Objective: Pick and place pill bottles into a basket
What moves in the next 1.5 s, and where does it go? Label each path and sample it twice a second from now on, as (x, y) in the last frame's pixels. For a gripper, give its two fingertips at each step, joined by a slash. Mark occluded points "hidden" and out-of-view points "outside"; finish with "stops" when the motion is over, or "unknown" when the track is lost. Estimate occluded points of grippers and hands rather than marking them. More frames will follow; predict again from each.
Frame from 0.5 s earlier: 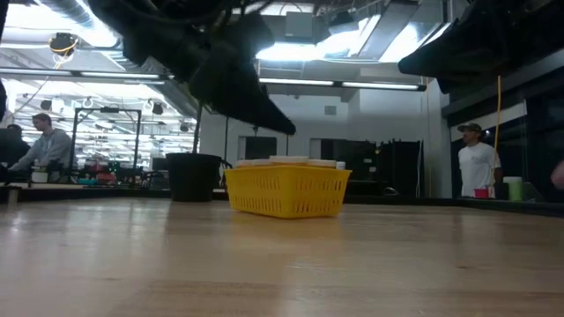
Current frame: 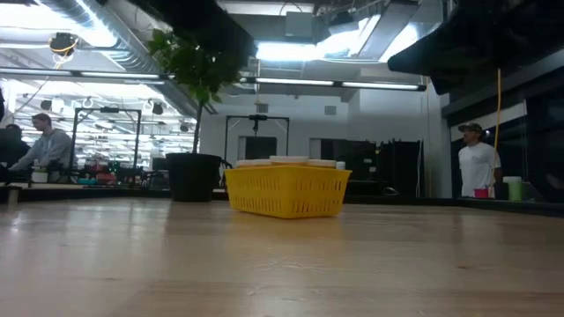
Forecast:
robot's left gripper: (261, 56)/(255, 47) (199, 40)/(199, 39) (155, 62)/(155, 62) (149, 76)/(149, 76)
robot's right gripper: (393, 66)/(393, 66) (400, 22)/(400, 22) (397, 36)/(397, 36) (409, 23)/(409, 23)

